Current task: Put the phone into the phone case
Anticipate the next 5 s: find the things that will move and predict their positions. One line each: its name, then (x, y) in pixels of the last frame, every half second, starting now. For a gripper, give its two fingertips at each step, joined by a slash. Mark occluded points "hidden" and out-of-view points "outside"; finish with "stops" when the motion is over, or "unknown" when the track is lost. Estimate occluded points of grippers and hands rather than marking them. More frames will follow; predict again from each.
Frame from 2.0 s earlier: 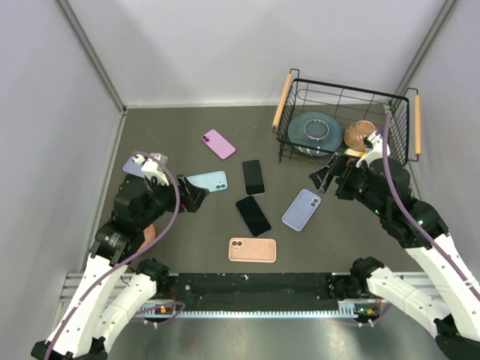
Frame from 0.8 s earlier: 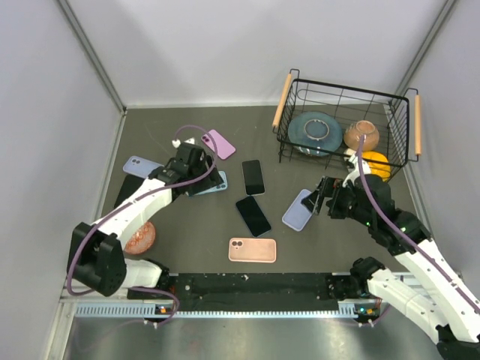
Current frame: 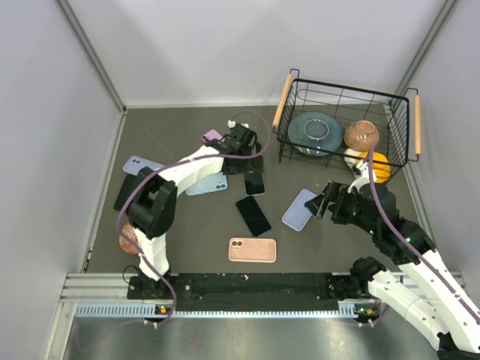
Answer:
black phone with silver edge: (253, 177) (253, 177) (253, 177) (252, 183) (258, 191) (265, 192) (266, 194) (286, 191) (303, 203) (303, 208) (302, 209)
black phone with dark blue edge: (253, 216) (253, 216) (253, 216) (253, 222) (252, 228) stops
peach phone case: (252, 250) (252, 250) (252, 250) (251, 255) (251, 259) stops
robot's left gripper: (237, 172)/(260, 170) (238, 179)/(261, 180) (242, 177)/(265, 179) (243, 181)/(261, 183) (251, 194)/(267, 195) (259, 192)/(274, 194) (260, 196)/(275, 197) (259, 190)/(277, 191) (269, 192)/(273, 192) (277, 202)/(277, 202) (279, 214)/(279, 214)
robot's right gripper: (306, 203)/(327, 206) (307, 204)/(328, 207) (307, 205)/(329, 207) (306, 208)/(326, 213) (288, 189)/(298, 196) (279, 187)/(285, 193) (277, 187)/(277, 187) (293, 183)/(293, 183) (316, 196)/(316, 196) (315, 204)/(315, 204) (313, 203)/(313, 203)

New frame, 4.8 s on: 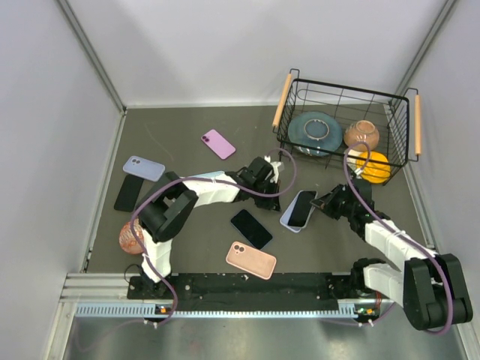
robot's left gripper: (280, 211)/(280, 211) (282, 217)/(282, 217) (288, 224)/(288, 224) (289, 229)/(289, 229) (283, 211)/(290, 211) (289, 212)/(298, 213) stops
robot's right gripper: (314, 203)/(314, 203) (313, 202)/(313, 202) (314, 204)/(314, 204) (315, 205)/(323, 211) (309, 207)/(322, 216) (305, 205)/(318, 215) (301, 204)/(312, 213) (302, 208)/(309, 215) (306, 212)/(307, 213) stops

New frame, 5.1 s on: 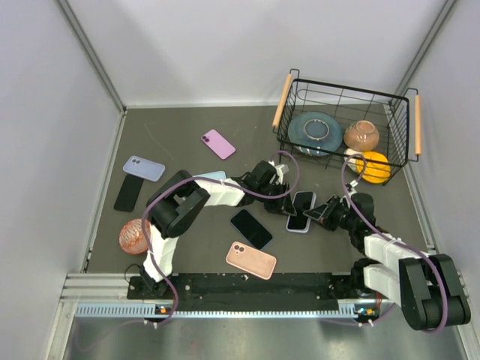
black phone with silver edge: (301, 211) (300, 211) (299, 209) (298, 211) (298, 208) (296, 202) (290, 199) (288, 203) (288, 203) (287, 206) (280, 217)
lavender phone case: (301, 212) (300, 212) (299, 211) (298, 212) (298, 209) (296, 202) (290, 199) (288, 203) (288, 203) (287, 206) (280, 217)
robot's left gripper: (290, 215)/(296, 215) (289, 214)/(296, 214) (288, 214)/(294, 214) (288, 215)/(294, 214) (287, 215)/(294, 214) (267, 198)/(279, 198) (277, 202)/(284, 201) (285, 202)/(286, 202) (285, 202)/(286, 202) (284, 202)/(285, 202) (277, 215)/(277, 215)
robot's right gripper: (305, 213)/(306, 214) (302, 211)/(305, 214) (301, 210)/(304, 212) (302, 212)/(303, 213) (303, 213)/(303, 213) (300, 200)/(300, 200) (297, 204)/(297, 204) (295, 208)/(295, 208) (295, 219)/(295, 219) (295, 216)/(296, 217) (294, 205)/(297, 204)

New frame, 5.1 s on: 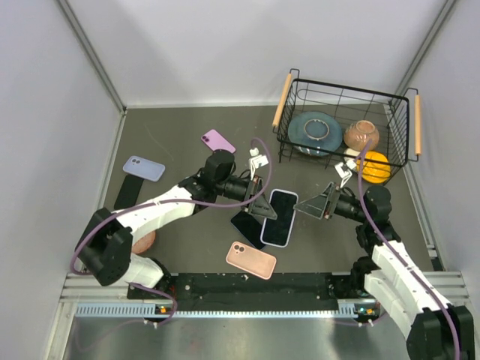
black phone with silver edge: (279, 218) (279, 221) (280, 220) (282, 218) (285, 218) (286, 217) (293, 216) (301, 221) stops
lavender phone case: (279, 218) (279, 221) (280, 220) (282, 218) (285, 218) (286, 217) (293, 216) (301, 221) stops
robot's left gripper: (276, 215)/(277, 216) (276, 219)/(277, 220) (278, 218)/(278, 219) (279, 216)/(279, 216) (281, 216)/(282, 216) (270, 203)/(279, 202) (228, 204)/(246, 200) (211, 212)/(230, 204) (204, 215)/(222, 205) (192, 223)/(209, 211) (182, 227)/(197, 214)
robot's right gripper: (294, 205)/(297, 204) (294, 204)/(295, 202) (293, 201)/(293, 201) (293, 201)/(295, 200) (292, 207)/(293, 206) (293, 207)/(293, 207) (297, 208)/(297, 208) (305, 210)/(308, 211) (307, 207)/(316, 208) (283, 210)/(303, 209) (248, 214)/(269, 207)

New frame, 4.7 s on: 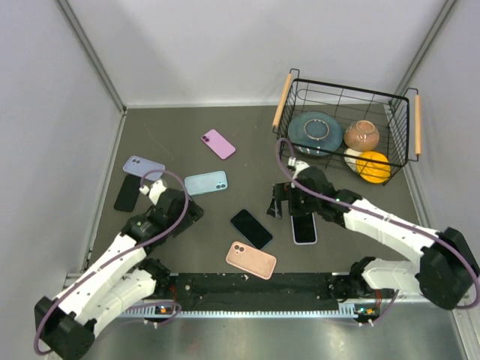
black phone with dark blue edge: (251, 229) (251, 229) (251, 229) (251, 229) (256, 226) (270, 220) (278, 219) (286, 218) (288, 221) (280, 220) (269, 220)
peach phone case: (251, 260) (251, 260) (251, 260) (251, 260) (251, 260) (251, 260) (255, 254) (259, 247) (266, 232) stops
robot's left gripper: (186, 223)/(202, 211) (181, 228)/(197, 215) (183, 230)/(197, 217) (186, 233)/(199, 220) (191, 237)/(204, 225) (211, 246)/(223, 240) (225, 248)/(233, 247) (237, 238)/(237, 238) (245, 209)/(254, 214) (211, 195)/(233, 193) (196, 201)/(216, 194)
robot's right gripper: (268, 212)/(289, 208) (244, 217)/(265, 209) (240, 232)/(260, 221) (241, 232)/(261, 220) (244, 227)/(259, 219) (261, 218)/(277, 211) (268, 214)/(284, 208) (276, 213)/(293, 208) (282, 219)/(298, 214) (269, 217)/(282, 207) (260, 223)/(269, 210)

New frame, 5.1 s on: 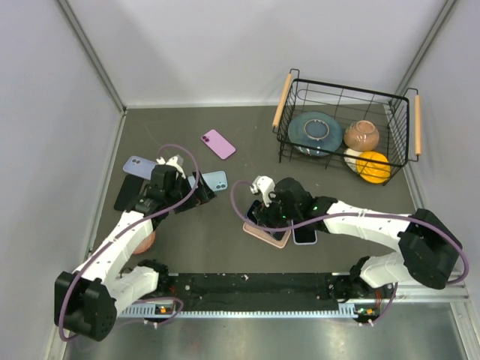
black phone with dark blue edge: (268, 220) (267, 225) (267, 227) (268, 230) (268, 231) (268, 230) (268, 231) (267, 231) (265, 231) stops
robot's left gripper: (195, 203)/(215, 195) (195, 207)/(215, 199) (201, 211)/(219, 202) (210, 214)/(224, 207) (211, 212)/(224, 206) (232, 216)/(239, 214) (240, 217)/(244, 216) (246, 219)/(246, 219) (249, 220)/(249, 220) (246, 217)/(248, 217) (237, 212)/(245, 212)
robot's right gripper: (259, 224)/(268, 211) (258, 231)/(266, 217) (258, 232)/(266, 218) (259, 235)/(268, 220) (259, 226)/(275, 212) (278, 225)/(294, 227) (280, 231)/(294, 235) (276, 235)/(289, 239) (278, 236)/(288, 239) (272, 237)/(284, 241) (269, 237)/(286, 239)

